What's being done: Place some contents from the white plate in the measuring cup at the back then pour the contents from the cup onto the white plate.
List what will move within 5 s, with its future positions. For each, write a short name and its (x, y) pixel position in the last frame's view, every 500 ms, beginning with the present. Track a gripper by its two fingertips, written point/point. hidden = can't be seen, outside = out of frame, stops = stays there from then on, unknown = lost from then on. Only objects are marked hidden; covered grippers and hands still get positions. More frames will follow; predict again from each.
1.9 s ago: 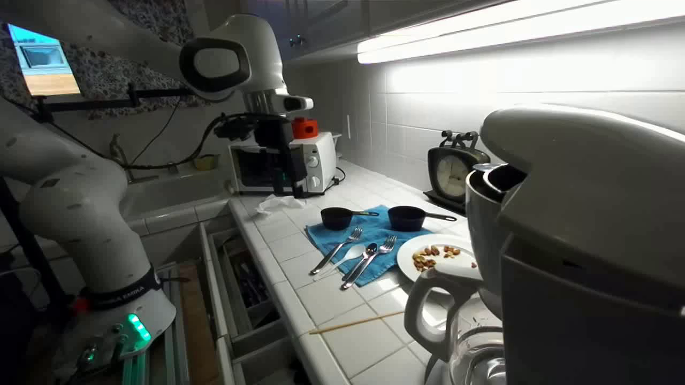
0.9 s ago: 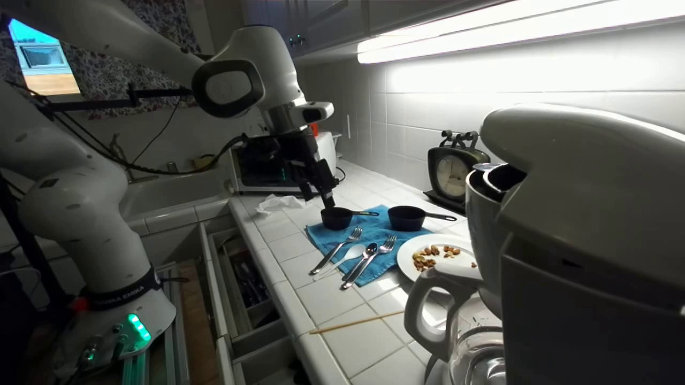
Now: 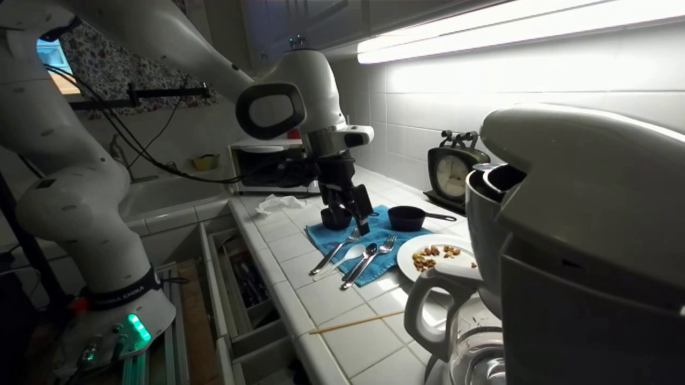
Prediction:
gripper: (364, 234)/(342, 224) (376, 237)/(352, 227) (410, 258)/(383, 242) (435, 267)/(408, 249) (442, 276)/(420, 258) (441, 268)/(433, 261) (439, 258)/(436, 256) (436, 226)/(433, 225) (415, 210)/(412, 208) (409, 210)/(404, 207) (428, 216)/(408, 207)

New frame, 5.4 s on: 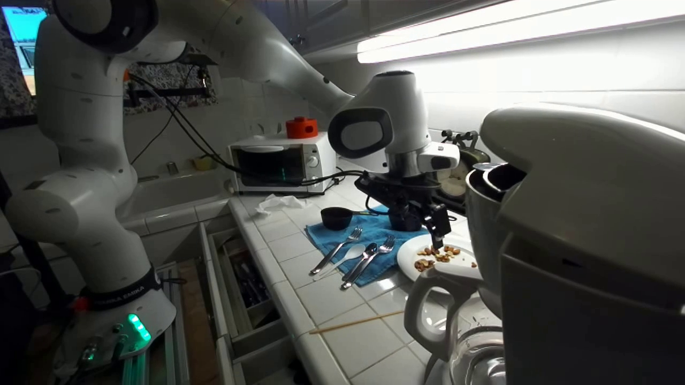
small portion of nuts: (424, 264) (424, 264) (425, 264) (430, 264) (432, 254) (432, 240) (431, 225) (425, 219) (417, 215) hidden hidden
gripper: (437, 247)/(412, 231) (428, 270)/(408, 250) (433, 271)/(415, 250) (438, 274)/(423, 254) (438, 270)/(431, 261) (438, 266)/(437, 264) (436, 236)/(434, 235) (420, 211)/(418, 210) (410, 213)/(406, 211) (429, 217)/(412, 208) (444, 218)/(420, 204)

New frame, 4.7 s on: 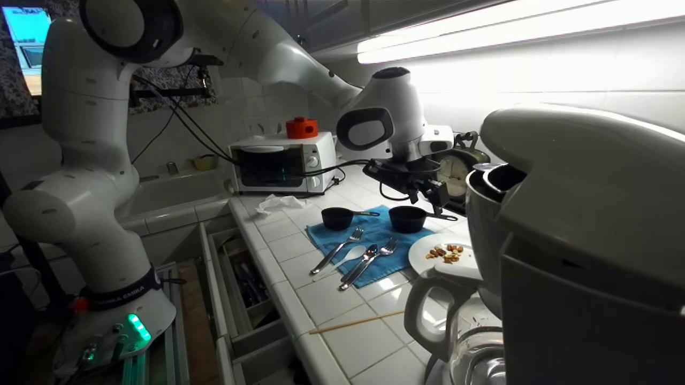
gripper: (437, 215)/(415, 204) (446, 221)/(424, 206) (451, 221)/(431, 204) (448, 221)/(435, 209) (443, 219)/(440, 216) (442, 217)/(442, 217) (445, 216)/(439, 211) (446, 214)/(430, 200) (436, 219)/(421, 206) (431, 219)/(426, 214) (428, 218)/(423, 214)

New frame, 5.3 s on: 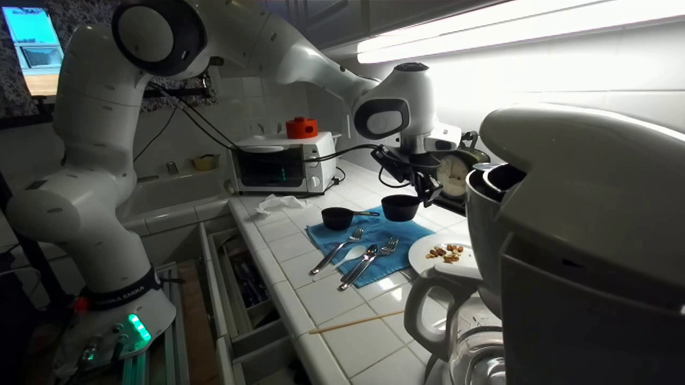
black measuring cup: (402, 206) (412, 210) (425, 216) (440, 224) (449, 222) (451, 217) (450, 218) (461, 214) (468, 210) (472, 206) (484, 189)
gripper: (427, 207)/(422, 203) (438, 200)/(432, 197) (452, 210)/(445, 208) (471, 213)/(463, 212) (480, 207)/(473, 207) (487, 192)/(480, 193) (478, 199)/(472, 200) (496, 188)/(490, 189) (503, 182)/(497, 184) (506, 176)/(502, 178) (507, 159)/(503, 162)

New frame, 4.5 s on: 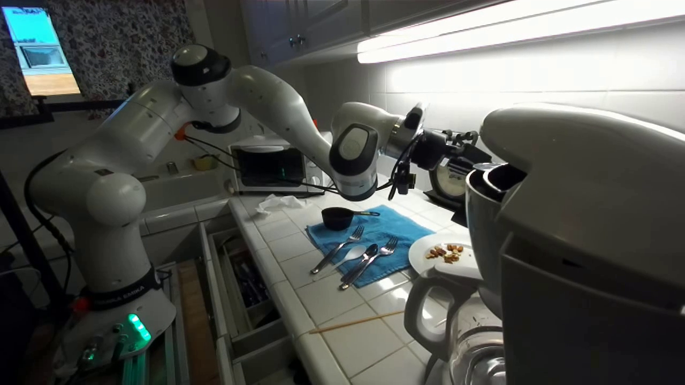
black measuring cup: (472, 205) (484, 189) (485, 179) (478, 171) (472, 163) (472, 155) (471, 151) (471, 151) (471, 152) (472, 157) (472, 160)
small portion of nuts: hidden hidden hidden hidden hidden hidden hidden (447, 226) (438, 243) (430, 256) (430, 256)
gripper: (506, 175)/(502, 177) (506, 158)/(503, 161) (501, 144)/(499, 147) (494, 137)/(493, 141) (491, 129)/(489, 133) (488, 118)/(487, 123) (485, 112)/(484, 117) (482, 113)/(481, 119) (481, 114)/(480, 120) (482, 117)/(481, 122) (491, 127)/(490, 132)

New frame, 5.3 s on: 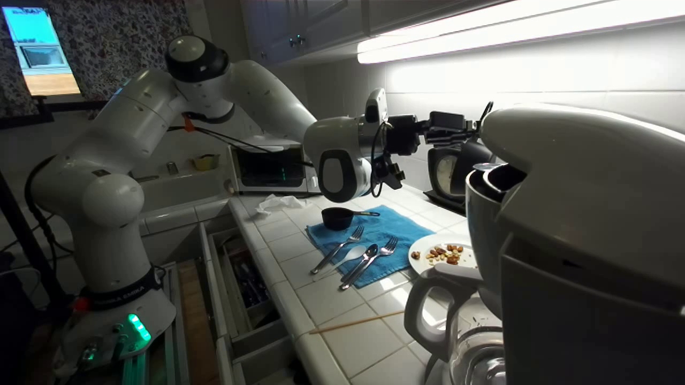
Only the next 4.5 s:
black measuring cup: (471, 160) (462, 157) (460, 156) (463, 157) (465, 161) (466, 170) (457, 183) (442, 191) (425, 196) (409, 201)
gripper: (490, 126)/(488, 130) (472, 117)/(471, 122) (471, 119)/(470, 124) (474, 119)/(473, 124) (476, 122)/(475, 127) (486, 135)/(483, 139) (481, 160)/(476, 162) (466, 171)/(460, 172) (446, 178)/(439, 178) (429, 187)/(423, 186)

